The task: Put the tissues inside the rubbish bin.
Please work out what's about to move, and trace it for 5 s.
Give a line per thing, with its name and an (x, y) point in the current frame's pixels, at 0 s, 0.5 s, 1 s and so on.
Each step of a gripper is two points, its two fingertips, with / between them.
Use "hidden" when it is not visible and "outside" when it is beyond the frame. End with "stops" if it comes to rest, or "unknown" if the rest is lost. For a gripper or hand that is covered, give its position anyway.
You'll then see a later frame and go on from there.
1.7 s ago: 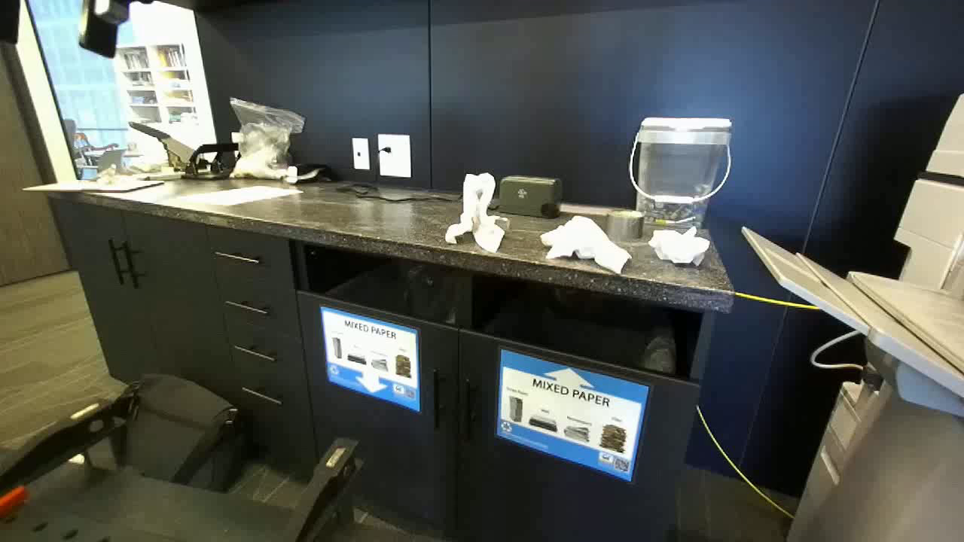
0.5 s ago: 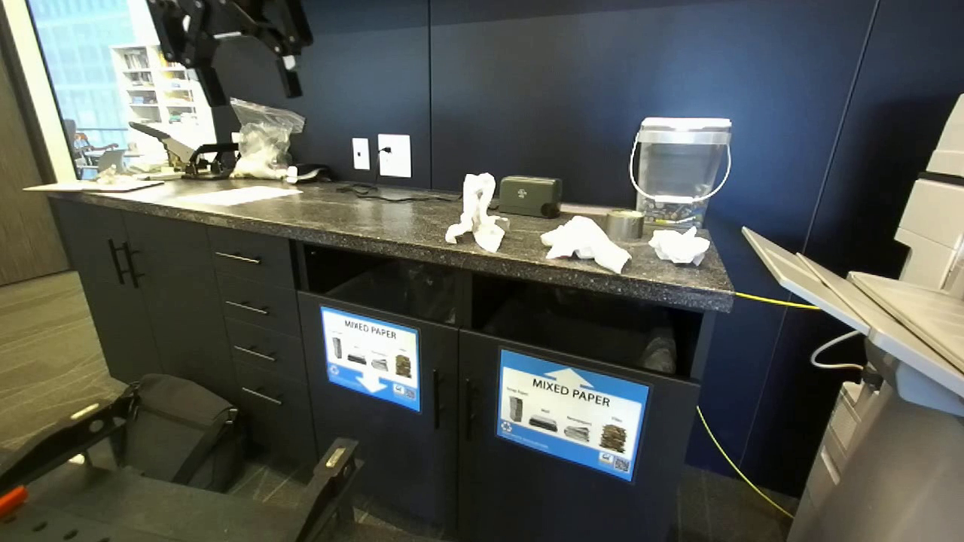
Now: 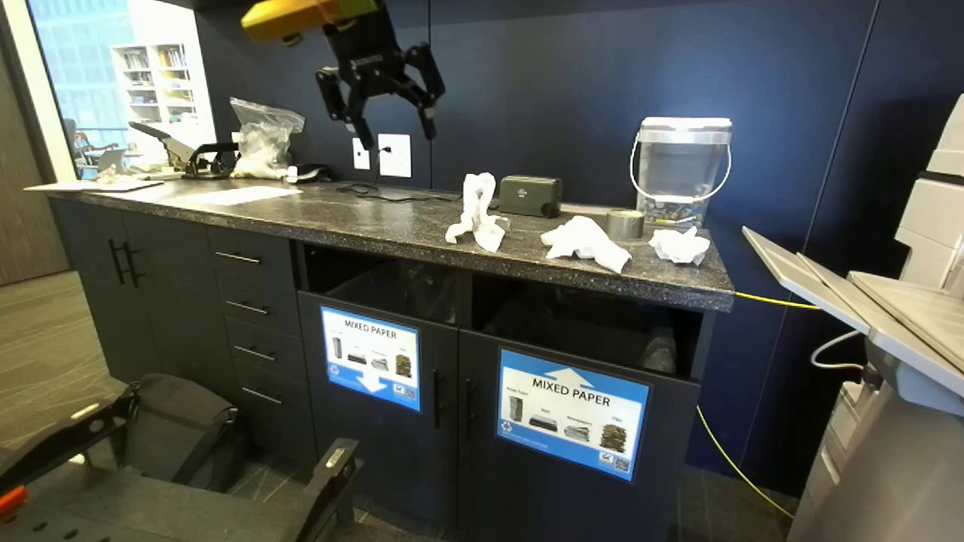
gripper: (431, 139)/(373, 149) (505, 191)/(454, 195) (529, 191)/(482, 197) (554, 177)/(507, 190) (588, 194)/(542, 209) (607, 216)/(561, 230) (614, 223)/(567, 236) (610, 231)/(572, 241) (596, 240)/(584, 243) (585, 244)/(574, 244) (565, 244)/(554, 244)

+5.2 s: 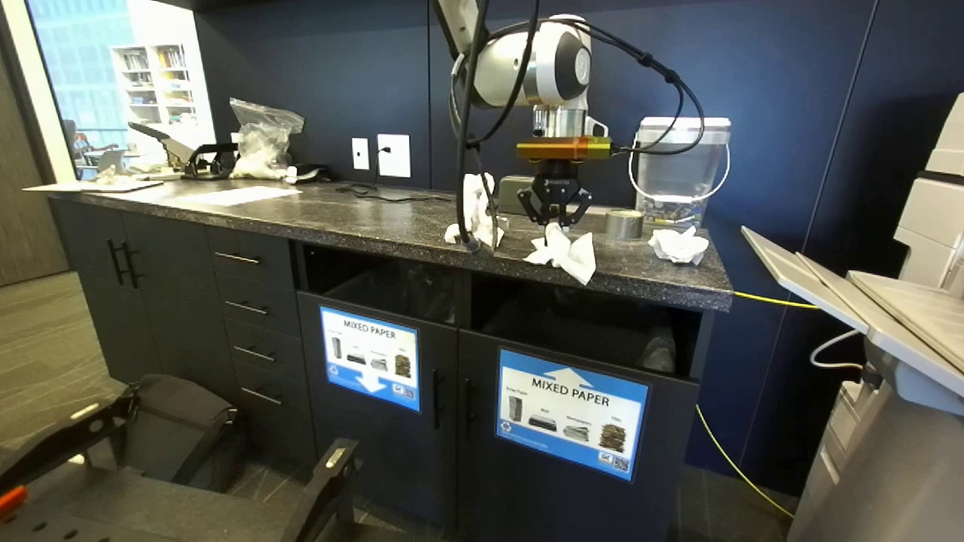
large crumpled white tissue: (563, 253) (544, 284) (521, 315) (499, 330) (498, 341) (513, 338) hidden (539, 331) stops
gripper: (558, 246)/(548, 245) (541, 264)/(529, 263) (517, 292)/(505, 291) (492, 311)/(481, 310) (491, 322)/(480, 322) (505, 326)/(496, 326) (527, 333)/(517, 332) (536, 315)/(527, 313) (543, 296)/(534, 293) (542, 296)/(534, 293) (533, 305)/(525, 302)

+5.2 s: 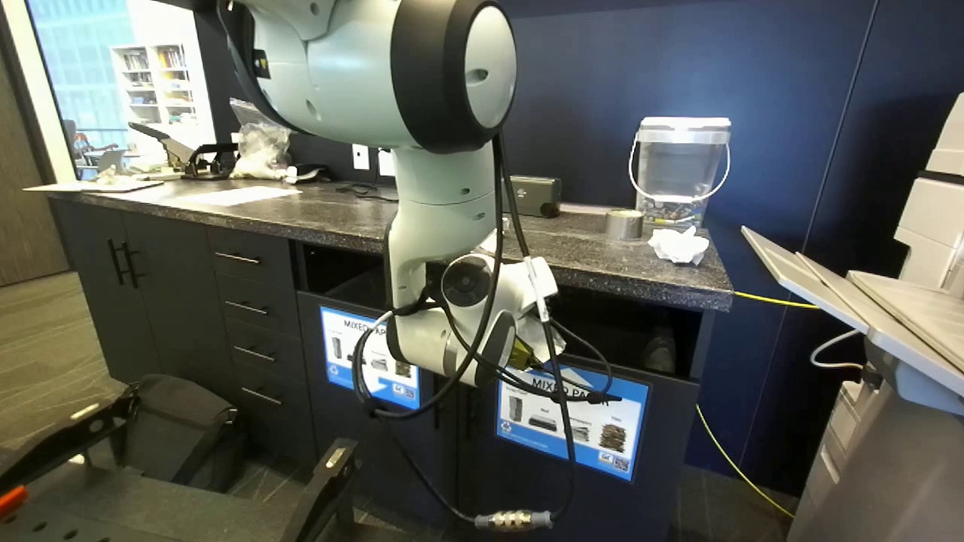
large crumpled white tissue: (535, 333) (539, 334) (540, 339) (541, 344) (541, 346) (544, 346) (549, 344) (553, 342) hidden hidden hidden
gripper: (533, 308)/(526, 305) (543, 307)/(536, 304) (538, 317)/(517, 307) (536, 315)/(500, 303) (537, 315)/(499, 305) (541, 318)/(503, 310) (544, 317)/(505, 311) (546, 306)/(505, 303) (542, 301)/(500, 297) (545, 296)/(503, 292) (548, 305)/(504, 302)

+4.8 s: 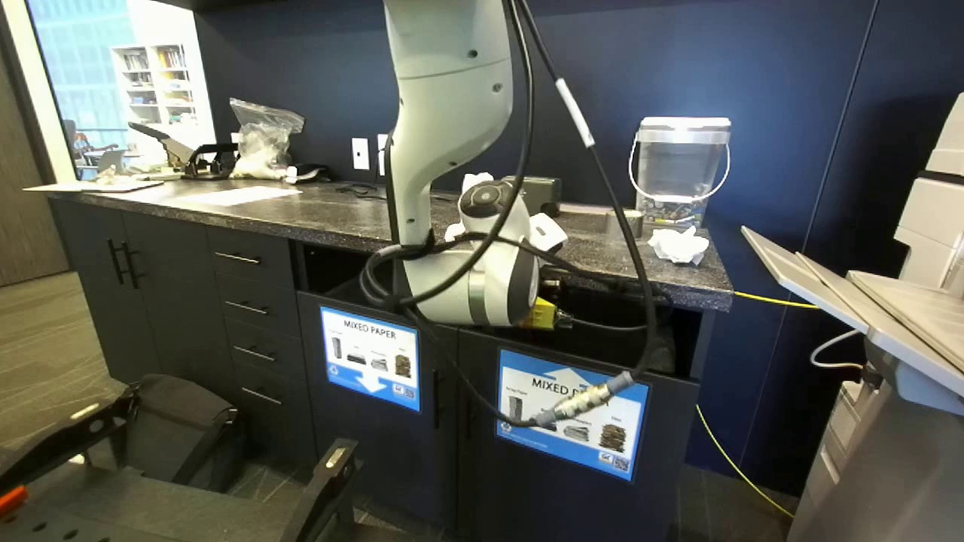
gripper: (552, 305)/(509, 300) (536, 282)/(489, 281) (537, 203)/(485, 210) (578, 146)/(528, 159) (623, 167)/(577, 175) (639, 194)/(600, 191) (657, 194)/(627, 183) (669, 218)/(657, 201) (665, 225)/(667, 204) (666, 246)/(673, 223) (671, 249)/(681, 223)

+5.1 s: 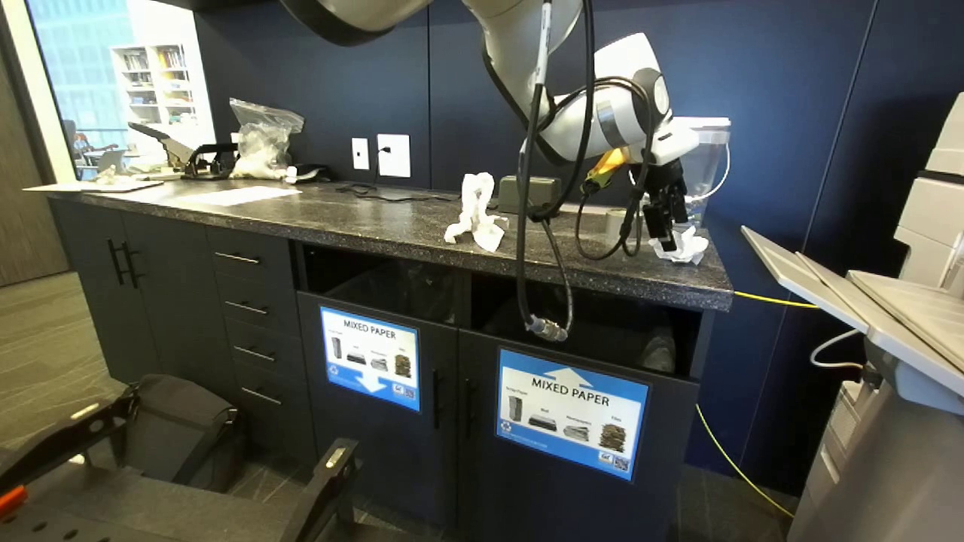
small crumpled white tissue: (679, 247) (679, 247) (678, 247) (678, 246) (658, 243) (625, 240) (594, 238) (557, 239) (530, 253) (512, 280) (499, 309)
gripper: (672, 249)/(683, 223) (678, 254)/(690, 227) (682, 257)/(691, 237) (687, 253)/(689, 248) (670, 255)/(671, 250) (635, 249)/(634, 246) (599, 246)/(596, 243) (566, 248)/(561, 245) (540, 259)/(534, 256) (525, 288)/(516, 286) (518, 312)/(508, 312)

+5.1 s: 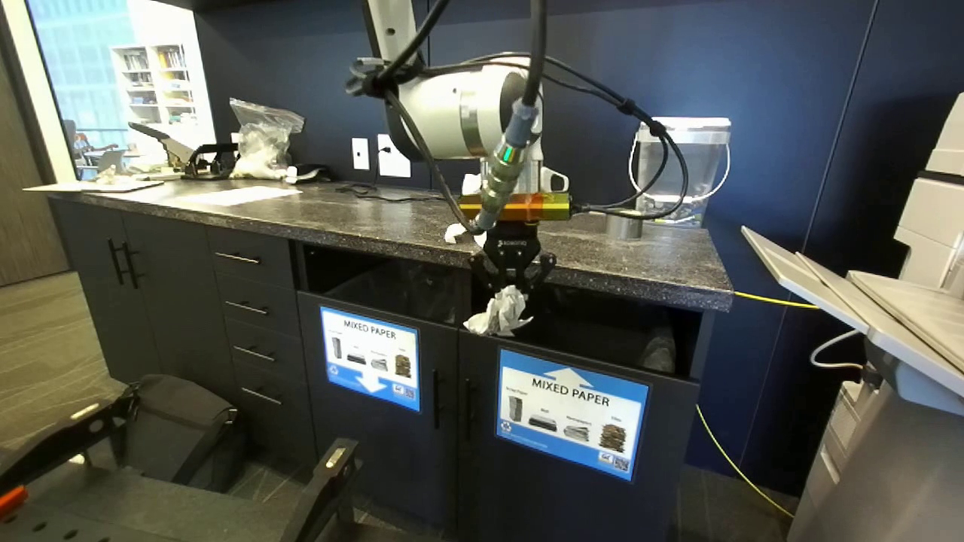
small crumpled white tissue: (499, 313) (494, 331) (488, 356) hidden hidden hidden hidden hidden hidden hidden (527, 328)
gripper: (517, 316)/(507, 315) (509, 327)/(501, 327) (501, 343)/(493, 344) (505, 347)/(497, 347) (521, 331)/(513, 330) (535, 310)/(528, 308) (542, 303)/(535, 301) (545, 293)/(538, 290) (540, 305)/(534, 302) (538, 308)/(532, 306) (543, 312)/(522, 303)

